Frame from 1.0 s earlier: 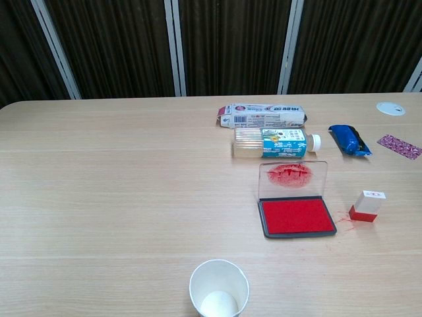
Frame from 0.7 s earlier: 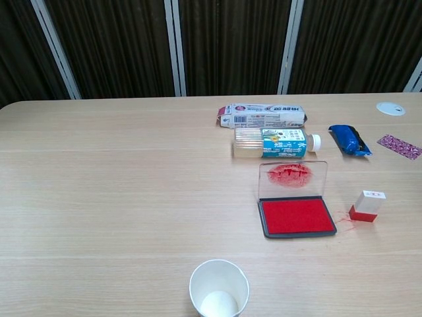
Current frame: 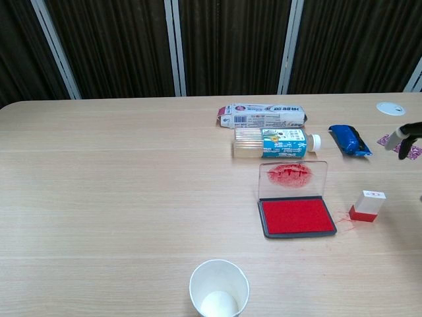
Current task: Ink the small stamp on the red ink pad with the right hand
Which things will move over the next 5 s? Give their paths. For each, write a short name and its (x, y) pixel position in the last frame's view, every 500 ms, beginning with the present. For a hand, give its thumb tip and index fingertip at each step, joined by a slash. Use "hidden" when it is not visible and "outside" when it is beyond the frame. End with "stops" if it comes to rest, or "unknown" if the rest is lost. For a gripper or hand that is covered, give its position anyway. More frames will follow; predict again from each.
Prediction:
small white stamp with red base: (367, 206) (367, 206) (367, 206) (367, 207) (365, 206) (334, 193) (295, 198) (290, 203) (294, 206) (296, 207) (304, 184)
grey and black robot hand: (421, 199)/(387, 147) (382, 208)/(363, 176) (370, 208)/(359, 188) (367, 207)/(359, 192) (366, 205)/(361, 192) (334, 192)/(327, 180) (294, 199)/(285, 187) (289, 203)/(280, 192) (292, 207)/(284, 195) (295, 210)/(287, 197) (305, 187)/(296, 175)

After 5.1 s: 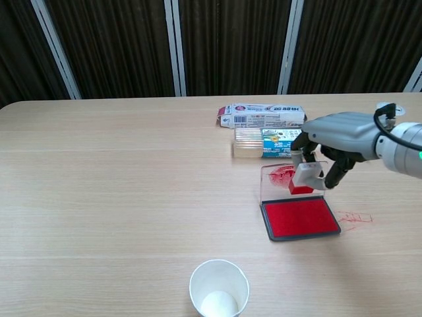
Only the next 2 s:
small white stamp with red base: (305, 178) (357, 193) (375, 209) stops
grey and black robot hand: (307, 182)/(298, 170) (359, 195)/(350, 184) (377, 212)/(367, 200) (382, 219)/(367, 202) (400, 201)/(372, 169)

